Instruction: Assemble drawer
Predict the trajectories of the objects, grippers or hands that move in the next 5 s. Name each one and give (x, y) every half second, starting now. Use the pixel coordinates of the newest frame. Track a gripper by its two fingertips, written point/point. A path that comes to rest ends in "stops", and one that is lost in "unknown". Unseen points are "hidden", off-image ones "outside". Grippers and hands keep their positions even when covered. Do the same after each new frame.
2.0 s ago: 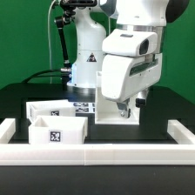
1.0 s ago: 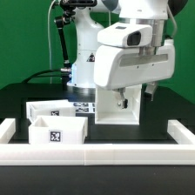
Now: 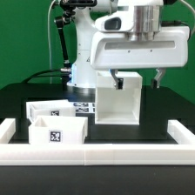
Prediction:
white drawer housing: (119, 98) (119, 98) (119, 98) (119, 98) (119, 98) (116, 97) (114, 97) (115, 99) (123, 106) (131, 111) (132, 113)
gripper: (123, 89)/(152, 88) (123, 81)/(152, 80) (121, 71)/(149, 71) (122, 74)/(148, 74) (123, 80)/(149, 81) (134, 81)/(138, 81) (135, 81)/(137, 81) (136, 81)/(138, 81) (145, 87)/(147, 87) (156, 92)/(158, 92) (158, 93)/(160, 93)

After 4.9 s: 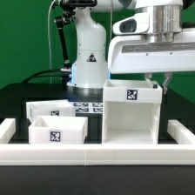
white drawer housing: (132, 113) (132, 112) (140, 110) (144, 110) (149, 110) (157, 115) (160, 117) stops
gripper: (158, 93)/(160, 93) (160, 93)/(162, 93) (161, 93)/(162, 94) (160, 93)/(161, 93) (158, 94)/(159, 95) (164, 99)/(164, 99) (168, 102)/(169, 102) (167, 101)/(172, 103) (159, 90)/(181, 92) (147, 75)/(176, 72) (124, 75)/(159, 72)

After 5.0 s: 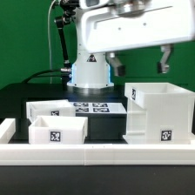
white drawer with knob: (58, 131) (58, 131) (58, 131) (58, 131) (58, 131) (58, 131) (58, 131) (58, 131) (56, 131) (46, 131) (44, 131)
gripper: (124, 75)/(159, 72) (112, 77)/(149, 73) (70, 88)/(106, 85) (63, 97)/(98, 94) (58, 107)/(91, 106) (56, 121)/(88, 121) (56, 126)/(88, 125) (56, 134)/(87, 134) (58, 135)/(83, 135) (69, 135)/(73, 135) (70, 135)/(72, 135)

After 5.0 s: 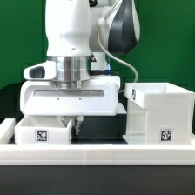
white drawer with knob: (44, 131) (48, 126) (51, 128) (61, 129) (71, 131) (82, 131) (94, 132) (99, 133) (97, 133) (94, 133) (97, 133)
gripper: (70, 135)/(72, 135) (72, 128)/(74, 128) (72, 129)/(74, 128) (74, 130)/(75, 129) (74, 130)/(75, 129) (78, 129)/(78, 128) (83, 129)/(83, 129) (86, 129)/(86, 128) (92, 129)/(92, 129) (87, 130)/(87, 129) (82, 131)/(82, 130)

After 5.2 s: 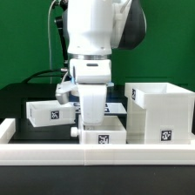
white drawer with knob: (102, 134) (108, 136) (114, 136) (115, 137) (115, 137) (115, 137) (115, 136) (115, 136) (116, 136) (116, 135) (116, 135)
gripper: (88, 131)/(87, 131) (94, 134)/(93, 133) (100, 134)/(100, 133) (102, 133)/(102, 133) (102, 134)/(101, 133) (102, 134)/(102, 134) (102, 135)/(102, 134) (102, 135)/(102, 134) (102, 134)/(102, 134) (102, 134)/(101, 134) (102, 133)/(102, 132)

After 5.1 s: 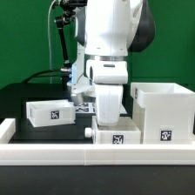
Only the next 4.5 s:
white drawer with knob: (116, 134) (119, 134) (122, 134) (125, 134) stops
gripper: (102, 132)/(102, 132) (104, 131)/(103, 131) (107, 131)/(107, 131) (109, 132)/(109, 131) (110, 132)/(110, 132) (110, 134)/(109, 130) (112, 134)/(108, 125) (106, 115)/(103, 106) (84, 123)/(82, 113) (73, 132)/(71, 121)

